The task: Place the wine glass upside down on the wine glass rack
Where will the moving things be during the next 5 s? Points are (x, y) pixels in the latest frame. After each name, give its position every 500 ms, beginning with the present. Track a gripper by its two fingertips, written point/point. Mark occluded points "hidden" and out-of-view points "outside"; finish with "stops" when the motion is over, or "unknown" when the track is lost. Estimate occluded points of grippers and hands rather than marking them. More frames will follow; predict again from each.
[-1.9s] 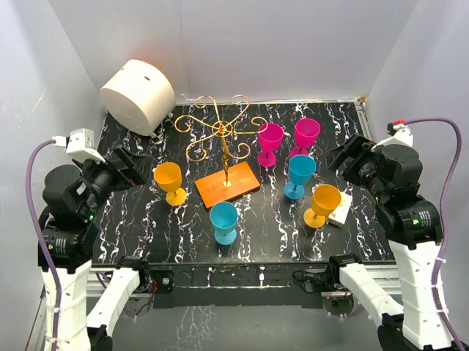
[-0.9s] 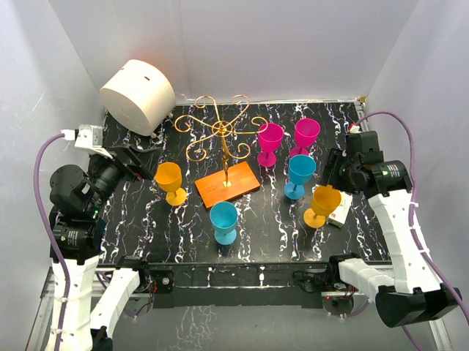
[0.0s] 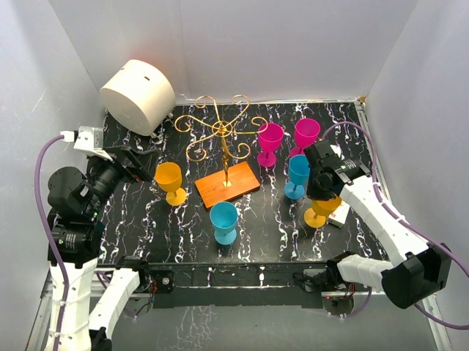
yellow plastic wine glass: (322, 205) (329, 186) (332, 149) (312, 105) (263, 70) (206, 73) (176, 88) (174, 92) (169, 97) (164, 107) (158, 118)
robot's left gripper: (132, 145)/(159, 149) (131, 140)/(159, 148) (170, 130)/(186, 153) (185, 110)/(187, 125) (186, 82)/(182, 79) (175, 83)/(175, 68) (141, 83)/(137, 75) (145, 81)/(140, 72) (143, 93)/(137, 79) (141, 89)/(140, 87) (137, 95)/(137, 94)
robot's right gripper: (313, 197)/(315, 198) (319, 182)/(321, 183) (331, 150)/(333, 151) (321, 111)/(322, 111) (278, 70)/(278, 70) (225, 75)/(225, 75) (194, 95)/(195, 95) (191, 100)/(192, 99) (185, 103)/(186, 103) (176, 113)/(177, 113) (181, 119)/(194, 119)

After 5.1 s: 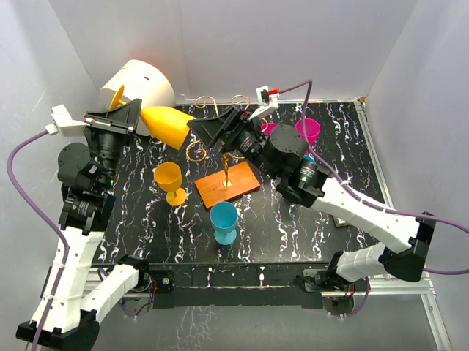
yellow plastic wine glass: (157, 121) (144, 143) (156, 165) (157, 167) (159, 164) (161, 161) (161, 166) (162, 165) (160, 162) (167, 152) (181, 148)
robot's left gripper: (137, 101)/(137, 99) (132, 119)/(134, 119) (160, 145)/(162, 146) (162, 151)/(164, 152) (155, 150)/(166, 157) (141, 159)/(161, 165) (135, 159)/(142, 149) (147, 152)/(148, 148) (153, 144)/(153, 144) (162, 133)/(163, 132) (177, 129)/(177, 128)
robot's right gripper: (190, 120)/(206, 121) (180, 133)/(197, 129) (158, 146)/(171, 152) (161, 141)/(166, 146) (160, 143)/(161, 145) (164, 138)/(165, 139) (163, 147)/(164, 148) (165, 147)/(166, 149) (164, 144)/(170, 151) (205, 135)/(217, 140) (223, 151)/(238, 149)

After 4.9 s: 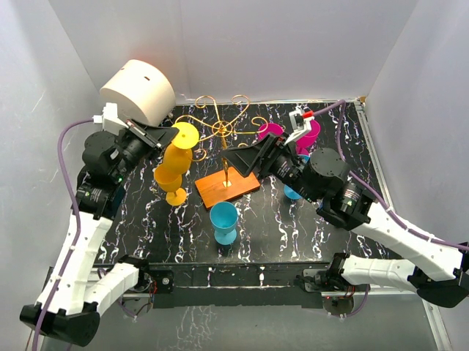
yellow plastic wine glass: (180, 148) (188, 142) (187, 135) (182, 132) (177, 132) (175, 134) (176, 140) (181, 146) (184, 145) stops
robot's left gripper: (176, 129)/(177, 129) (183, 121)/(184, 121) (185, 114)/(186, 114) (181, 112)/(181, 112) (177, 111)/(177, 111) (173, 114)/(173, 114) (176, 121)/(176, 121) (172, 128)/(175, 126) (163, 136)/(173, 128) (139, 155)/(156, 144) (142, 185)/(159, 174)
robot's right gripper: (223, 150)/(238, 149) (223, 151)/(239, 150) (224, 153)/(239, 152) (225, 155)/(240, 153) (227, 154)/(242, 153) (227, 155)/(242, 154) (227, 157)/(242, 156) (227, 156)/(243, 155) (228, 155)/(244, 154) (236, 165)/(252, 161) (242, 168)/(260, 161)

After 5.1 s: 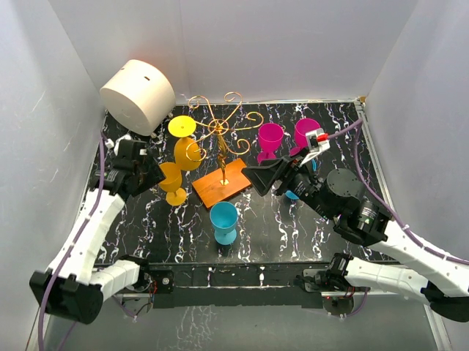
yellow plastic wine glass: (170, 183) (168, 185) (161, 173) (148, 153) (136, 132) (137, 124) (138, 127) (140, 129) (147, 126) (161, 128) (163, 143)
robot's left gripper: (145, 186)/(160, 178) (151, 186)/(155, 184) (141, 184)/(141, 183) (113, 167)/(113, 167) (101, 139)/(102, 139) (111, 133)/(112, 133) (110, 136)/(111, 136) (114, 137)/(114, 137) (111, 138)/(118, 139) (97, 154)/(117, 157) (90, 139)/(100, 141)
robot's right gripper: (244, 168)/(261, 161) (249, 167)/(267, 158) (245, 163)/(264, 158) (217, 154)/(234, 152) (173, 138)/(184, 139) (163, 123)/(166, 133) (161, 101)/(162, 113) (156, 106)/(156, 111) (156, 104)/(157, 106) (184, 92)/(186, 92) (168, 128)/(169, 125)

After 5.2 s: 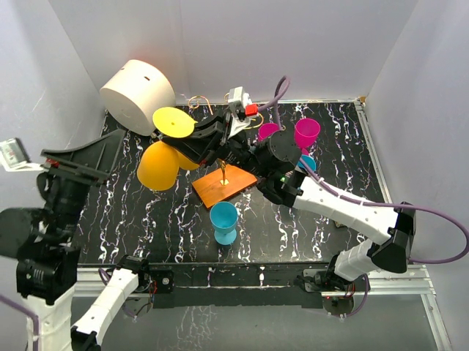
yellow plastic wine glass: (164, 151) (157, 154) (155, 162) (152, 159) (136, 150) (131, 133) (152, 112) (167, 110) (177, 111) (183, 116) (192, 118)
robot's left gripper: (119, 132)/(122, 128) (134, 141)/(130, 128) (138, 142)/(137, 135) (139, 139)/(139, 138) (113, 134)/(113, 133) (125, 110)/(125, 110) (156, 85)/(156, 85) (176, 84)/(177, 84) (185, 87)/(186, 87) (190, 96)/(190, 96) (197, 95)/(197, 94)
robot's right gripper: (164, 134)/(165, 132) (150, 144)/(151, 141) (147, 152)/(148, 149) (147, 155)/(148, 152) (148, 165)/(158, 143) (170, 146)/(183, 132) (205, 164)/(214, 150) (212, 167)/(220, 154) (212, 170)/(221, 157) (219, 167)/(228, 154) (220, 172)/(228, 159)

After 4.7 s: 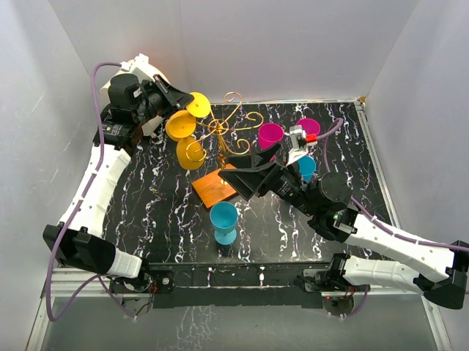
yellow plastic wine glass: (186, 119) (197, 116) (195, 109) (189, 108) (186, 110) (194, 119) (200, 124) (195, 122) (194, 120) stops
robot's left gripper: (192, 97)/(193, 97) (201, 95)/(201, 95) (198, 87)/(199, 87) (192, 87)/(192, 87) (186, 91)/(186, 91) (185, 97)/(185, 97) (180, 104)/(182, 102) (167, 106)/(177, 100) (130, 123)/(149, 116) (136, 163)/(158, 161) (140, 166)/(163, 165)
robot's right gripper: (220, 170)/(228, 157) (221, 172)/(228, 159) (221, 173)/(228, 159) (217, 174)/(226, 161) (214, 176)/(223, 162) (213, 176)/(223, 162) (211, 176)/(221, 163) (212, 180)/(224, 167) (229, 179)/(251, 172) (228, 202)/(249, 198) (234, 218)/(241, 216)

